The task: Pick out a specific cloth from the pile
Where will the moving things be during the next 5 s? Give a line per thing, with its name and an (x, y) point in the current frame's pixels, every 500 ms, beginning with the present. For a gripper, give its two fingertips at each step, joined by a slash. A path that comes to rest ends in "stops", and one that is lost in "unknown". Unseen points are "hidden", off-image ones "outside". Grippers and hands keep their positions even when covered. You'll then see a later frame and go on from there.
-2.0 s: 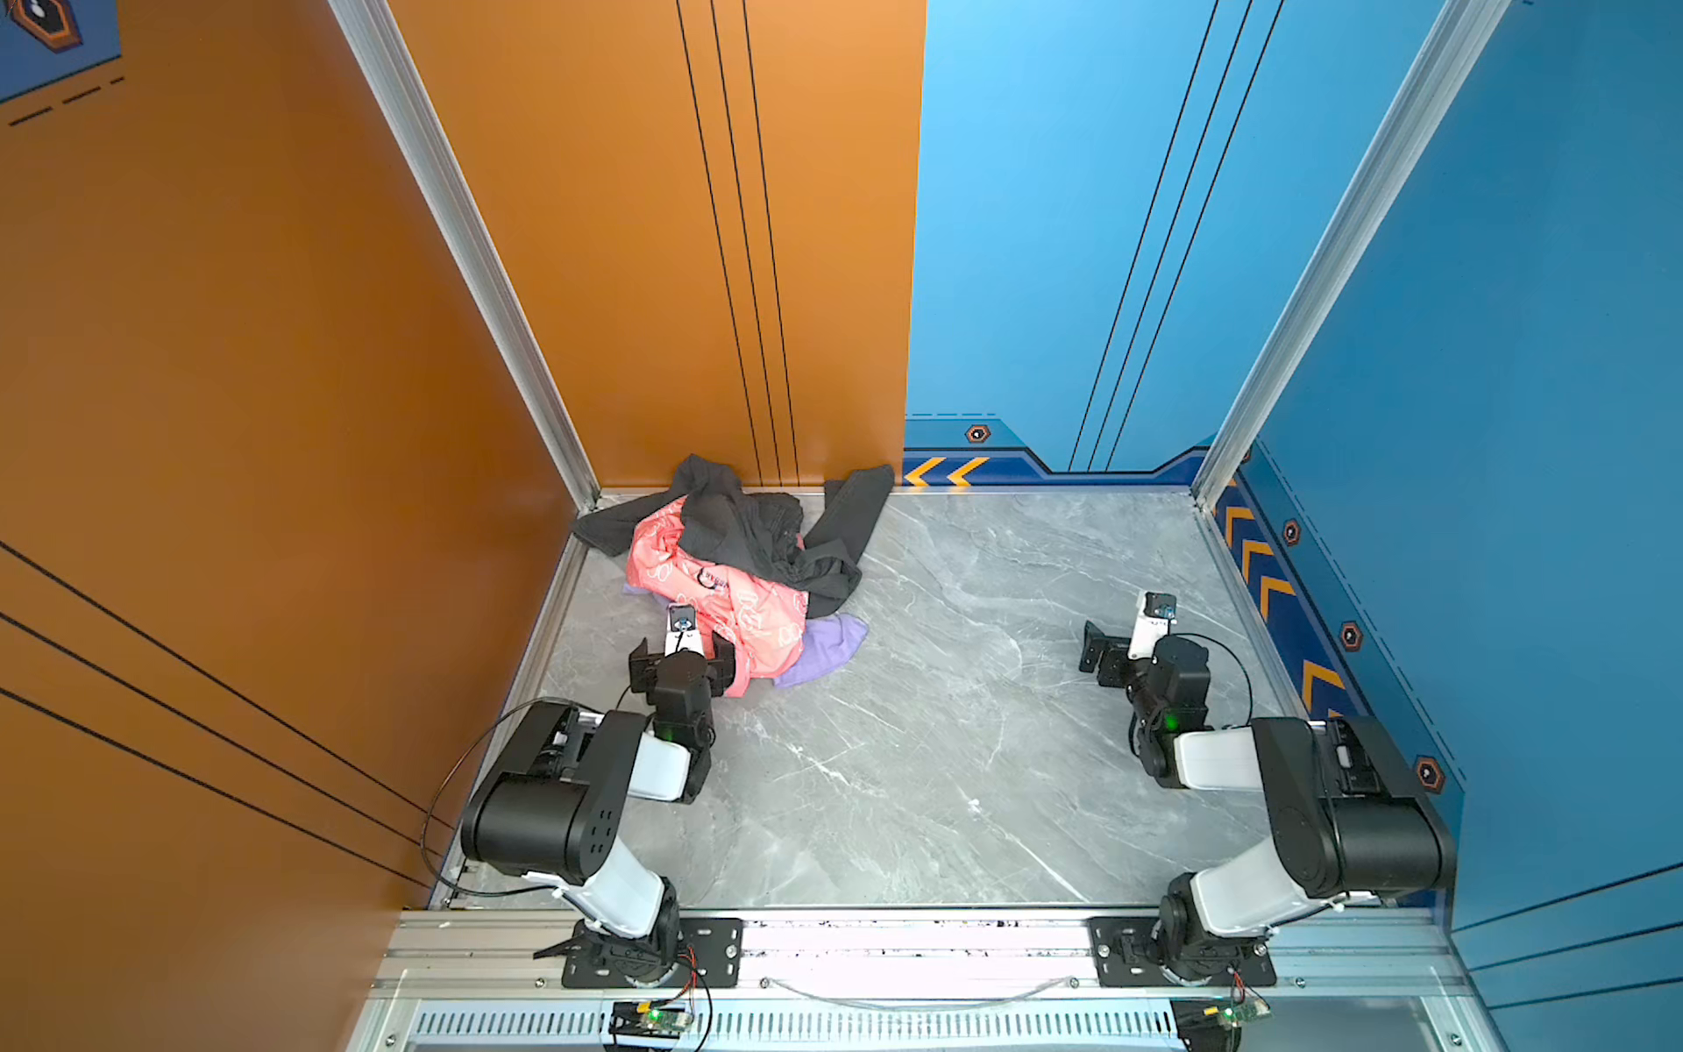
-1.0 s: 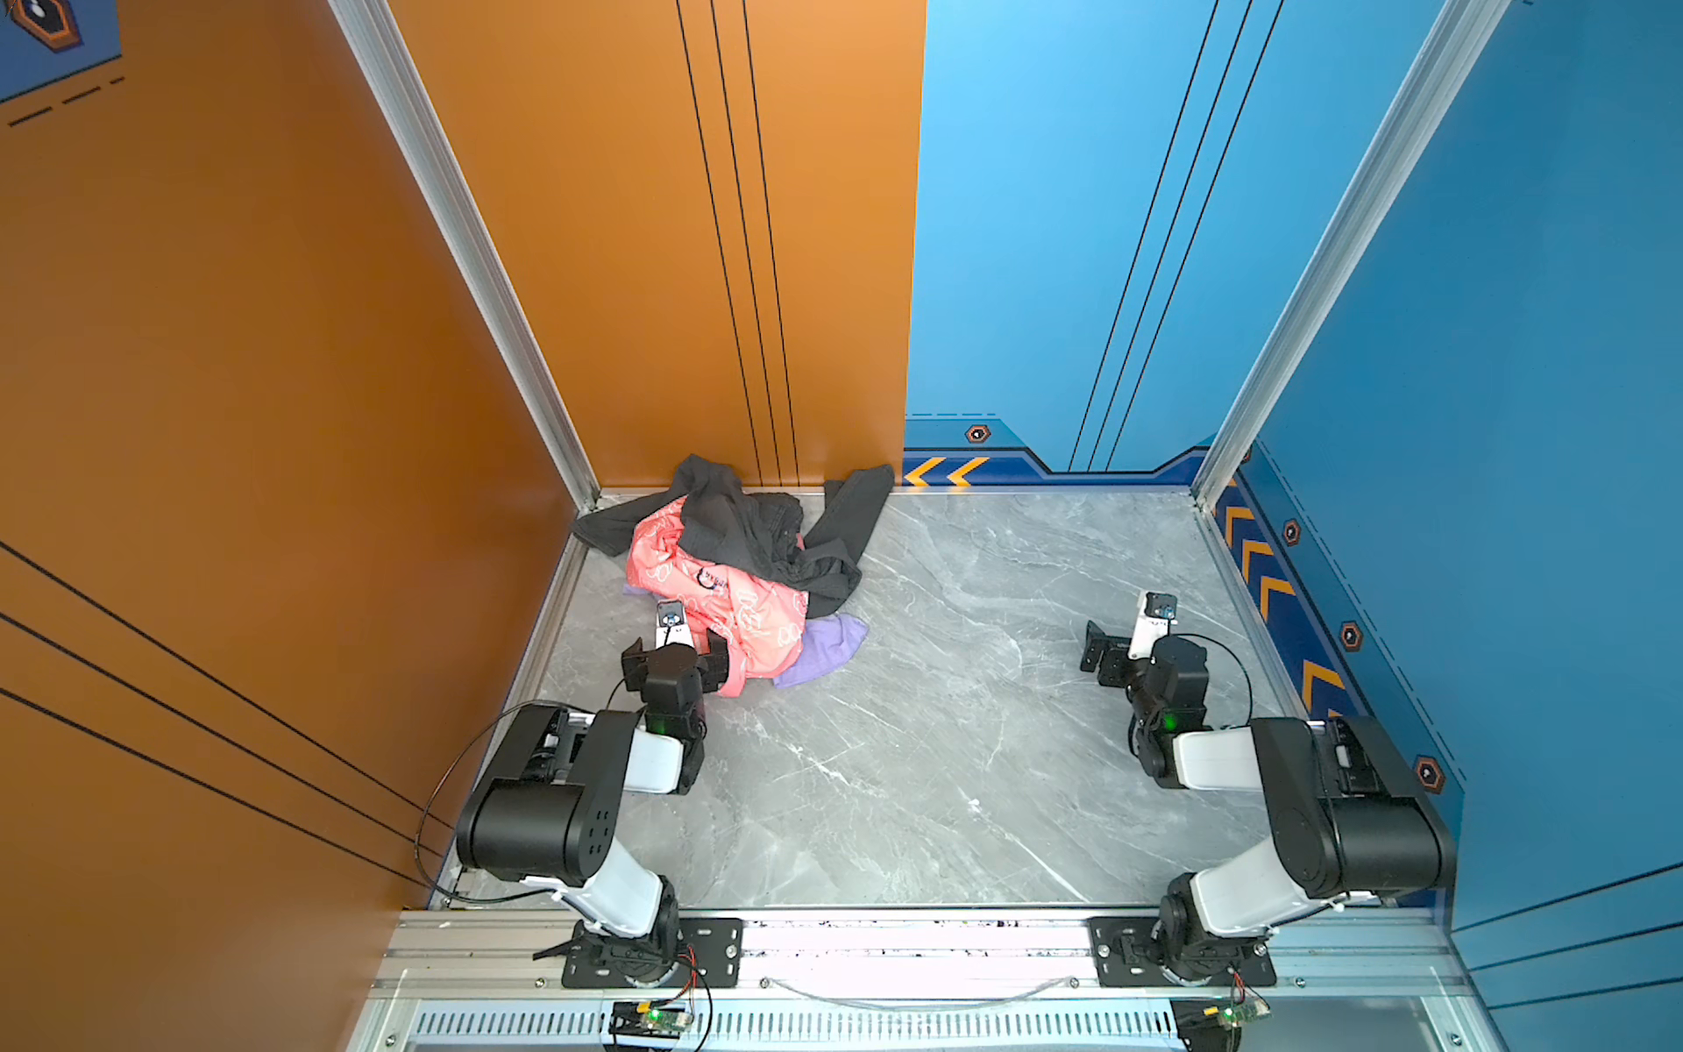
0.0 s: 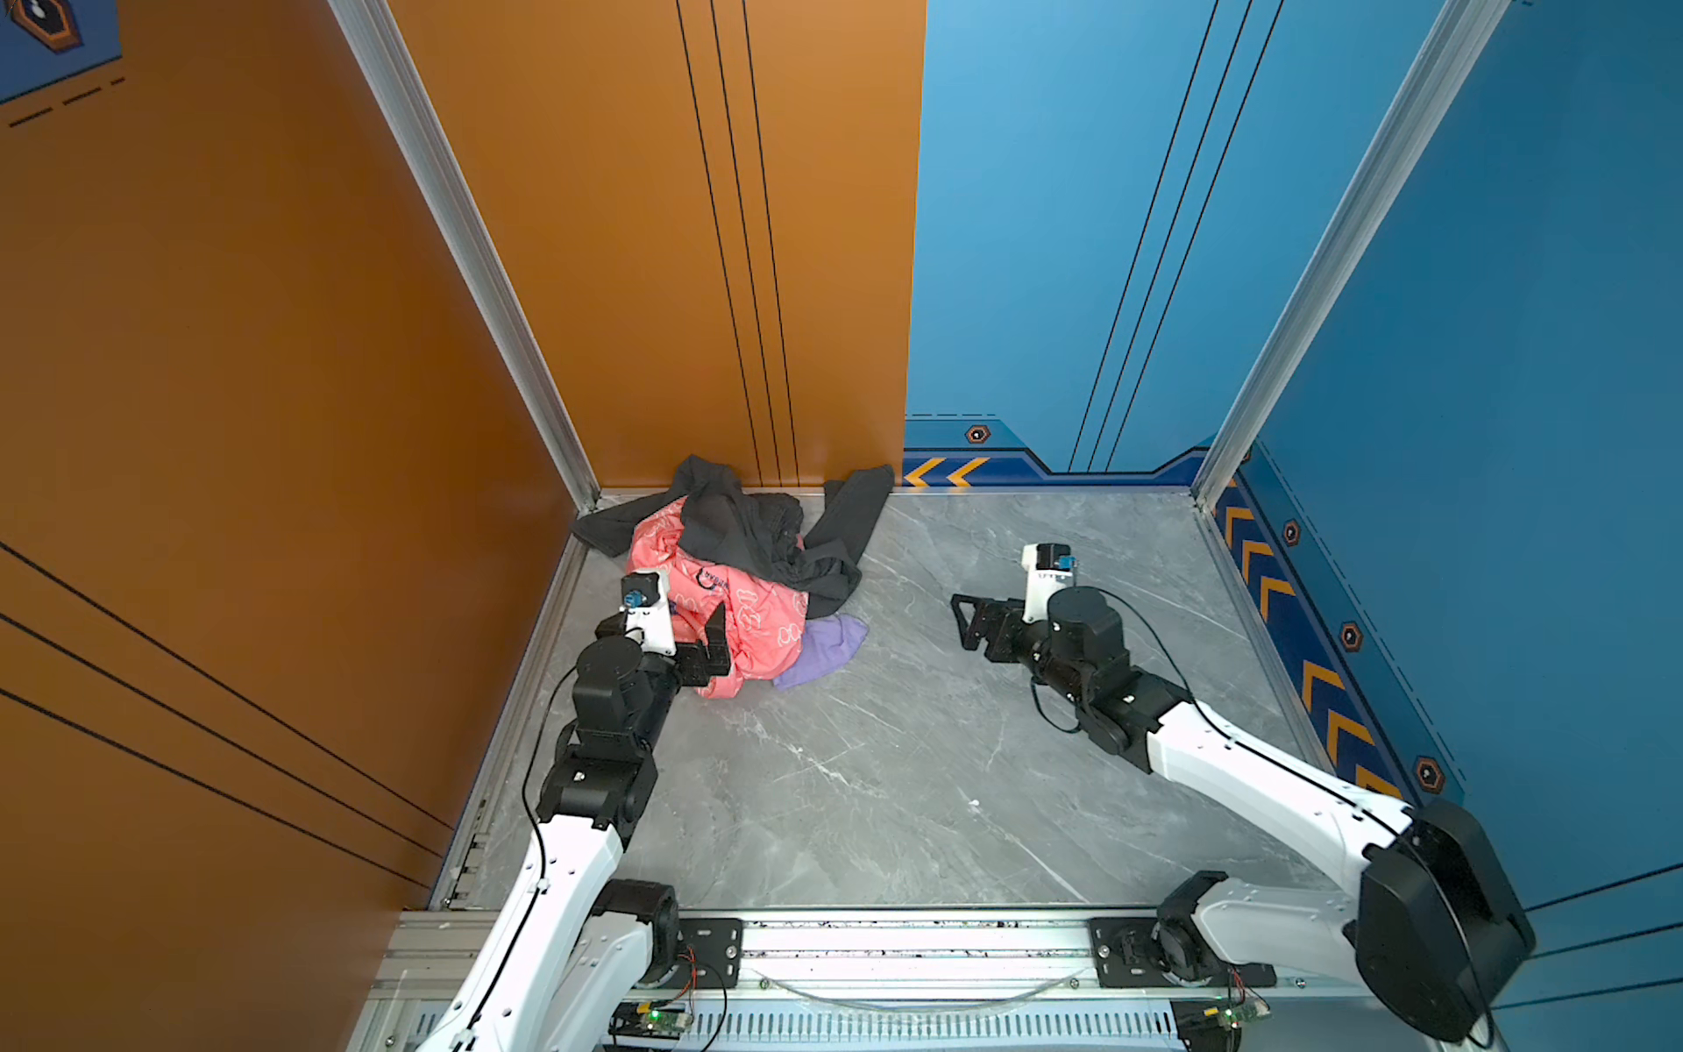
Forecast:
purple cloth: (778, 626) (778, 626) (778, 626) (778, 626) (778, 626) (778, 625) (773, 616) (764, 591) (761, 555) (791, 535) (846, 541)
pink patterned cloth: (720, 594) (720, 594) (720, 594) (720, 594) (720, 594) (720, 594) (718, 594) (709, 588) (704, 583) (719, 604) (739, 647)
dark grey cloth: (757, 529) (757, 529) (757, 529) (757, 529) (757, 529) (757, 528) (752, 524) (733, 511) (717, 503) (720, 509) (731, 519)
left gripper: (634, 610)/(720, 605) (667, 636)/(749, 640) (673, 648)/(753, 654) stops
right gripper: (955, 597)/(1015, 600) (860, 621)/(895, 617) (832, 616)/(857, 606) (819, 608)/(842, 592) (818, 605)/(838, 592) (816, 600)/(829, 592) (805, 582)/(814, 577) (787, 533)/(795, 528) (764, 466)/(772, 461) (780, 408)/(789, 403) (846, 334)/(856, 328)

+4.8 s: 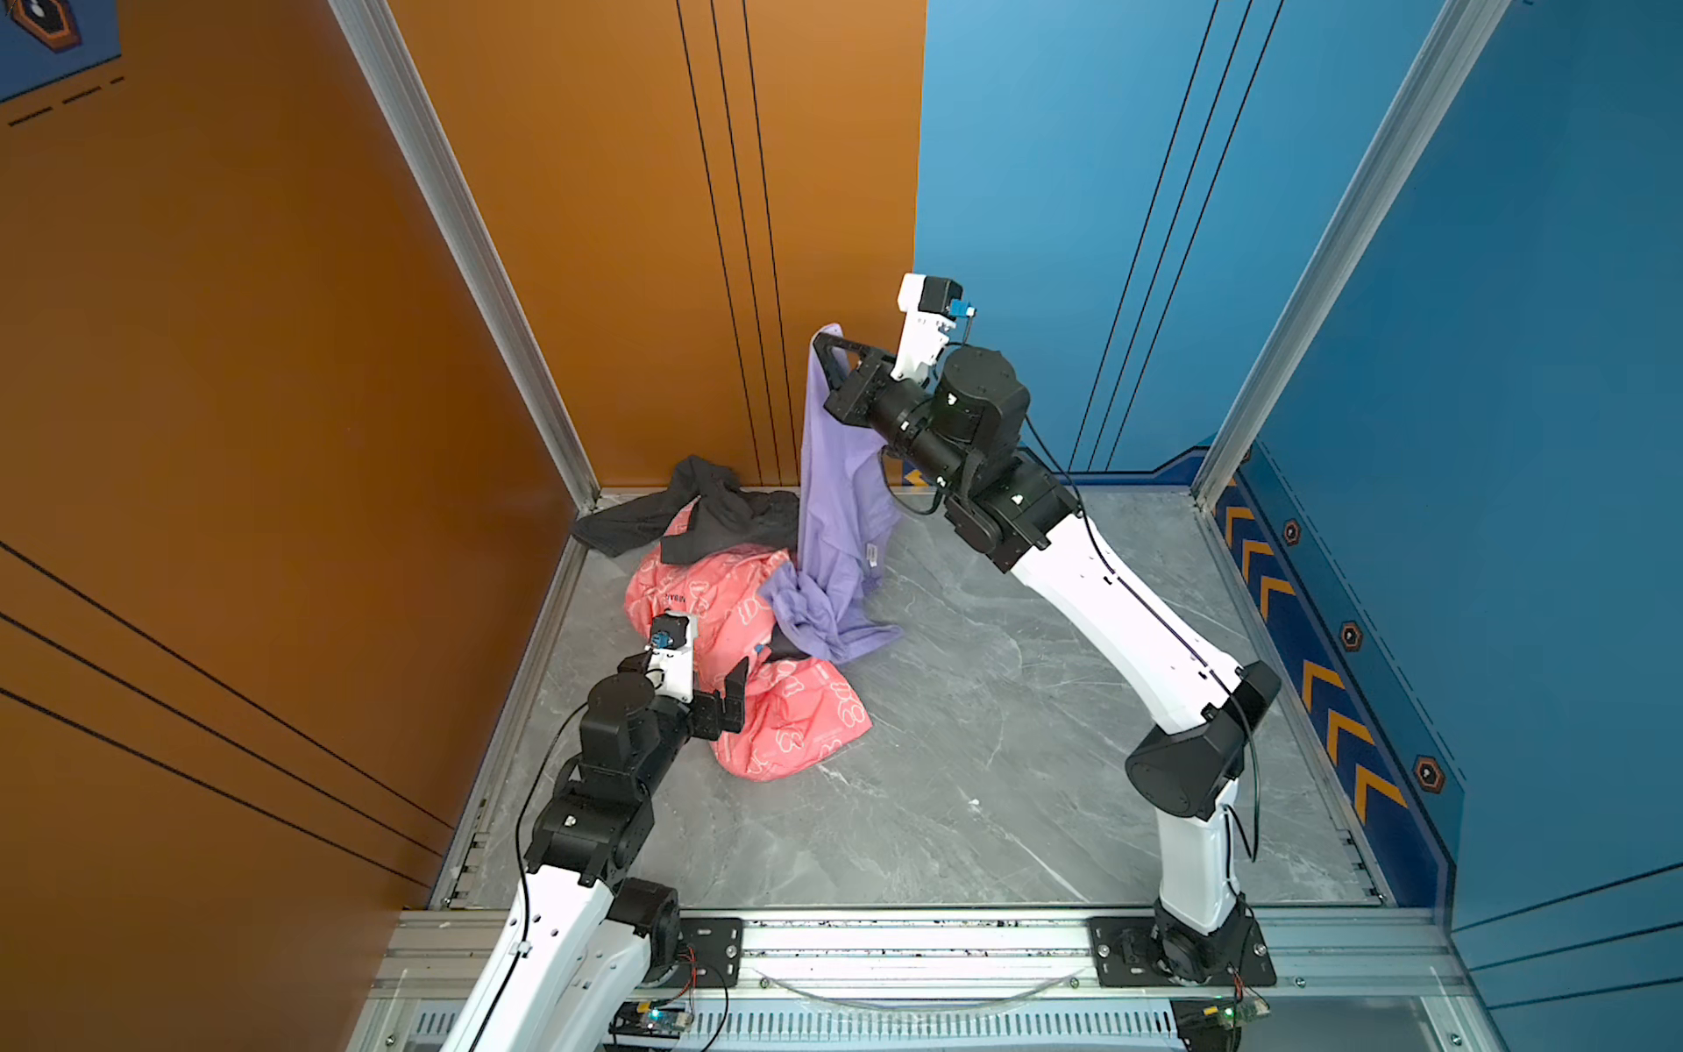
purple cloth: (836, 526) (865, 570) (931, 537) (1012, 505) (1109, 497) (1192, 506) (1151, 517) (1112, 560) (1102, 600) stops
dark grey cloth: (728, 518) (735, 520) (740, 521) (754, 525) (776, 530) (795, 536) stops
right gripper: (815, 342)/(826, 337) (907, 318)/(918, 310) (1031, 275)/(1041, 267) (1156, 247)/(1169, 237) (1285, 199)/(1302, 187) (1359, 163)/(1378, 150) (1274, 222)/(1290, 207) (1205, 386)/(1218, 373) (1159, 497)/(1169, 475) (1087, 549)/(1094, 520) (1065, 551)/(1071, 532)

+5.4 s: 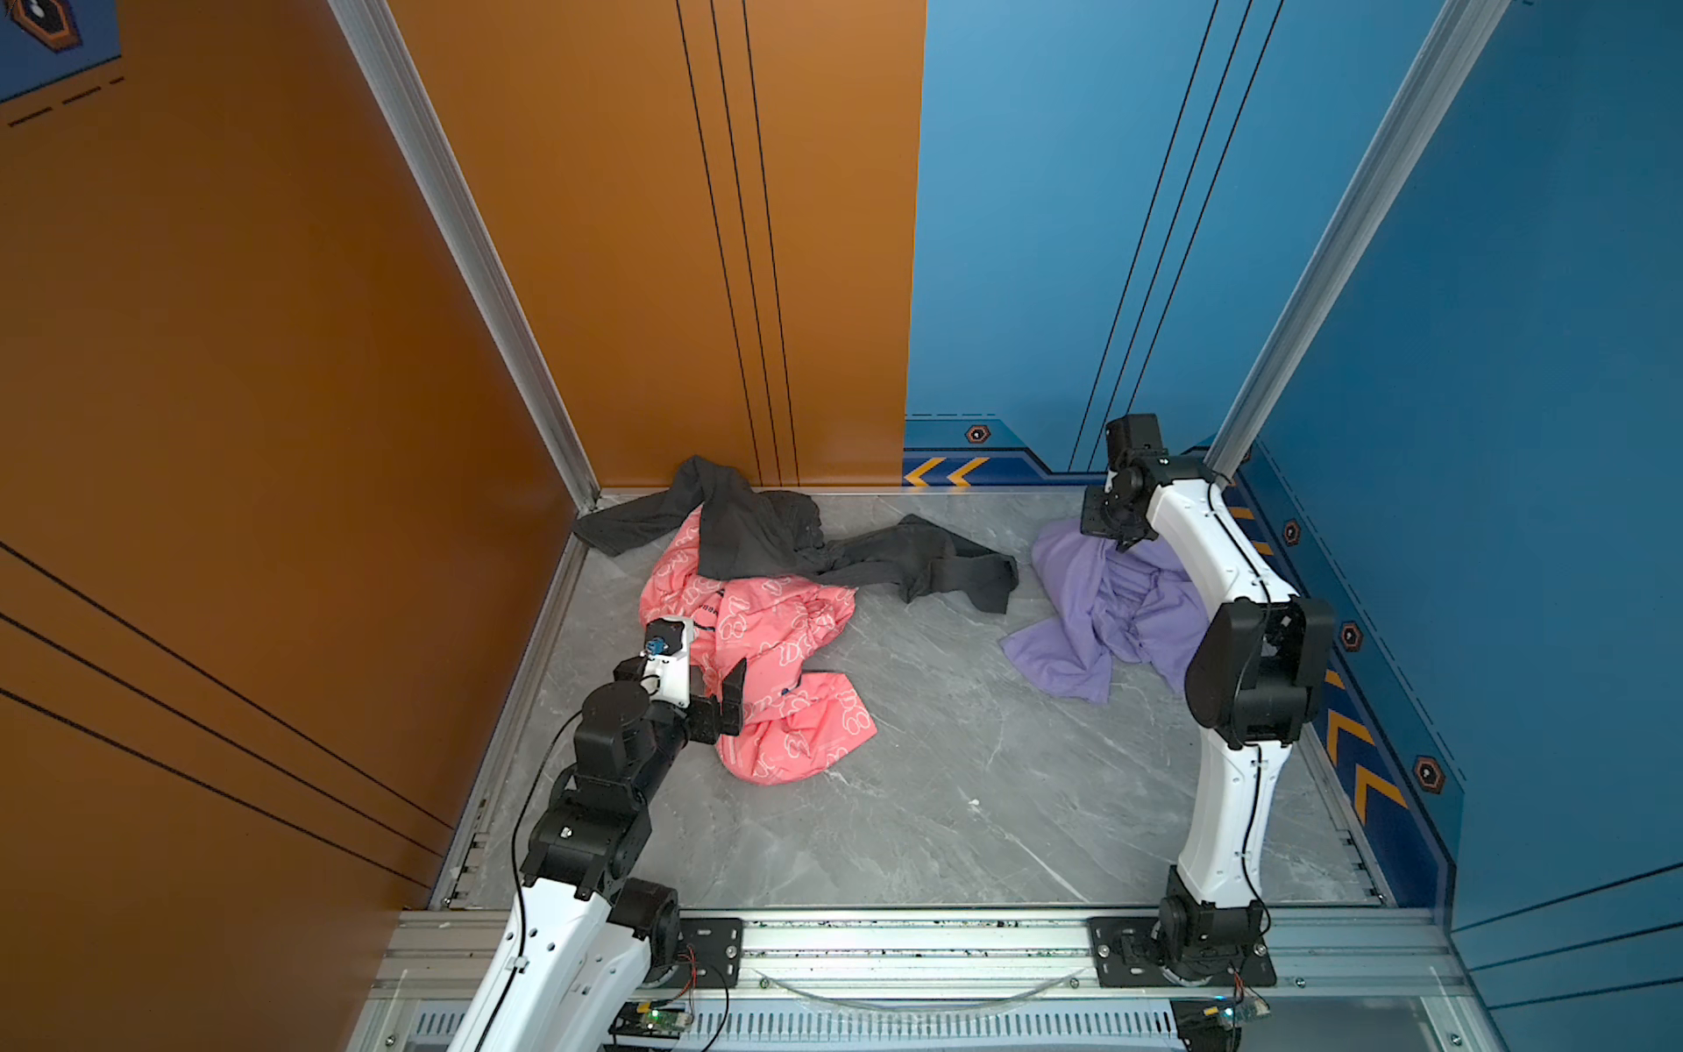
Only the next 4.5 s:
purple cloth: (1107, 605) (1133, 487) (1133, 542) (1133, 586) (1131, 586) stops
left gripper: (663, 657)/(744, 660) (663, 657)/(744, 660) (663, 657)/(744, 660) (663, 657)/(744, 660) (659, 657)/(741, 659) (634, 656)/(716, 650) (603, 662)/(683, 643) (610, 661)/(688, 644) (633, 649)/(709, 640) (644, 638)/(720, 633)
right gripper: (1086, 529)/(1094, 523) (1165, 397)/(1175, 384) (1159, 480)/(1171, 454) (1145, 560)/(1158, 524) (1106, 619)/(1119, 589) (1107, 634)/(1125, 604) (1122, 592)/(1164, 580) (1114, 616)/(1174, 628) (1098, 630)/(1163, 638) (1090, 626)/(1158, 631)

